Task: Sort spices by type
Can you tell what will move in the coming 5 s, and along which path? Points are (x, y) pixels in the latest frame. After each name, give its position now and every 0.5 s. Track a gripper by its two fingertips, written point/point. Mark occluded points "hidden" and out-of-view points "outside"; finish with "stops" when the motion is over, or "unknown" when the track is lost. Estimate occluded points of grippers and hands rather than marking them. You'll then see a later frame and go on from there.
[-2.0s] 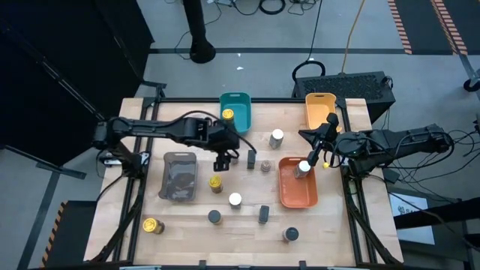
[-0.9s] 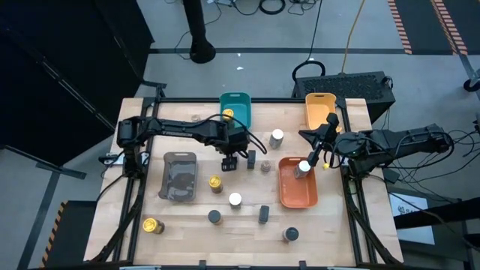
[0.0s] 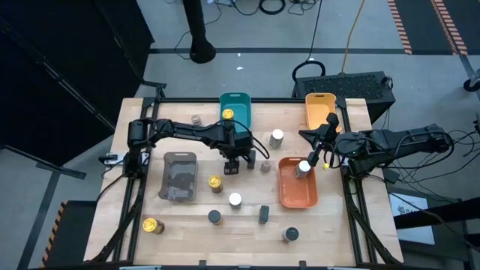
robot's left gripper: (235, 152)/(235, 164) (235, 153)/(235, 161) (227, 149)/(227, 158) (187, 160)/(189, 170) (181, 160)/(184, 168) (187, 160)/(190, 168) (187, 161)/(190, 168) (186, 158)/(190, 169) (193, 145)/(198, 156) (203, 140)/(208, 151) (212, 143)/(216, 155)
robot's right gripper: (299, 132)/(299, 132) (299, 132)/(299, 132) (299, 132)/(299, 132) (299, 132)/(299, 132) (297, 133)/(297, 133) (297, 133)/(297, 133) (297, 133)/(297, 133) (297, 133)/(297, 133) (296, 133)/(296, 133) (290, 135)/(290, 135) (288, 132)/(288, 132)

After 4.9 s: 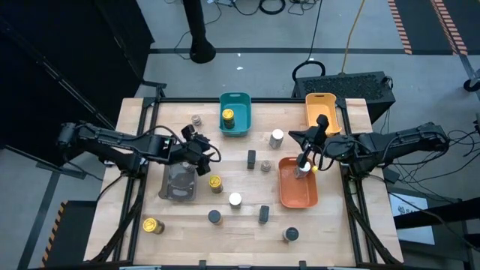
robot's left gripper: (211, 141)/(215, 153) (213, 150)/(216, 164) (206, 147)/(210, 160) stops
robot's right gripper: (289, 132)/(289, 132) (270, 138)/(270, 138) (271, 155)/(271, 155) (279, 161)/(279, 161) (270, 164)/(270, 164) (266, 182)/(266, 180) (269, 207)/(265, 197) (270, 212)/(263, 205) (271, 213)/(262, 208) (269, 214)/(260, 210) (266, 212)/(261, 210)

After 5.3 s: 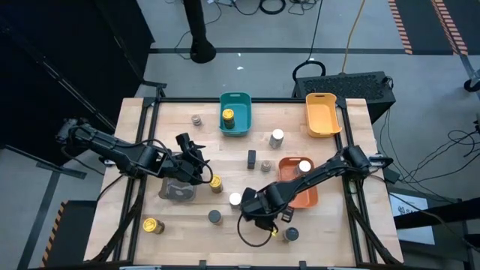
black rectangular spice tin: hidden hidden (298, 105) (315, 100) (316, 110) stops
robot's right gripper: (267, 210)/(262, 207) (267, 163)/(267, 157) (305, 99)/(310, 97) (318, 96)/(324, 96) (317, 107)/(322, 107) (314, 108)/(319, 108) (312, 106)/(319, 106) (312, 107)/(318, 106) (312, 108)/(318, 107) (312, 95)/(318, 94) (282, 121)/(285, 115)

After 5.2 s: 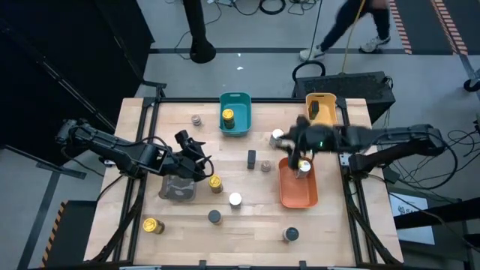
white-capped spice bottle with blue label: (235, 200) (235, 200) (235, 200) (235, 200) (235, 200) (235, 200) (235, 200) hidden hidden hidden (259, 164)
robot's left gripper: (206, 143)/(212, 155) (217, 165)/(219, 178) (219, 173)/(221, 186) (226, 185)/(226, 199) (231, 185)/(232, 198) (235, 184)/(236, 201) (237, 189)/(237, 207) (240, 193)/(240, 210) (240, 194)/(239, 207) (245, 190)/(244, 201) (260, 156)/(260, 168)
robot's right gripper: (274, 147)/(276, 140) (274, 156)/(274, 148) (277, 153)/(278, 145) (278, 153)/(278, 145) (289, 143)/(291, 135) stops

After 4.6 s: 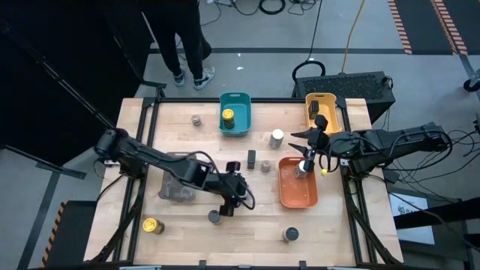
white-capped spice bottle with blue label: hidden (260, 161) (265, 150) (269, 151) (272, 152) (278, 150) (285, 151) (292, 160) (299, 168) (293, 165) (293, 164)
robot's left gripper: (248, 186)/(247, 198) (262, 150)/(262, 162) (267, 141)/(269, 153) (268, 144)/(270, 155) (274, 146)/(274, 158) (275, 144)/(276, 160) (274, 142)/(274, 164) (275, 144)/(275, 165) (282, 150)/(280, 172) (287, 153)/(284, 175) (290, 153)/(288, 171)
robot's right gripper: (289, 143)/(291, 136) (290, 143)/(292, 136) (298, 140)/(300, 133) (280, 156)/(282, 144) (276, 162)/(278, 146) (279, 160)/(279, 151) (294, 158)/(296, 150) (291, 165)/(294, 156) (293, 174)/(294, 163) (289, 171)/(291, 161) (289, 171)/(290, 161)

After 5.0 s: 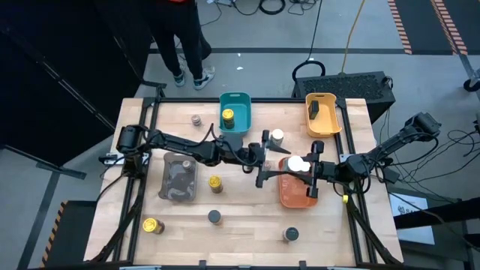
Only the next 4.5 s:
white-capped spice bottle with blue label: (293, 164) (289, 164) (284, 162) (279, 160) (275, 158) (276, 160) (279, 164) (285, 170) (292, 175) (295, 178)
robot's left gripper: (290, 153)/(288, 171) (290, 155)/(289, 170) (291, 156)/(289, 171) (286, 154)/(286, 166) (273, 150)/(274, 162) (274, 152)/(275, 163) (277, 156)/(277, 168) (277, 154)/(278, 172) (269, 146)/(271, 167) (253, 145)/(255, 169)
robot's right gripper: (289, 171)/(290, 161) (287, 170)/(287, 161) (286, 171)/(286, 161) (286, 170)/(288, 155) (289, 164)/(294, 148) (281, 169)/(285, 151) (277, 169)/(281, 152) (279, 165)/(281, 154) (297, 168)/(298, 158) (297, 189)/(298, 180)

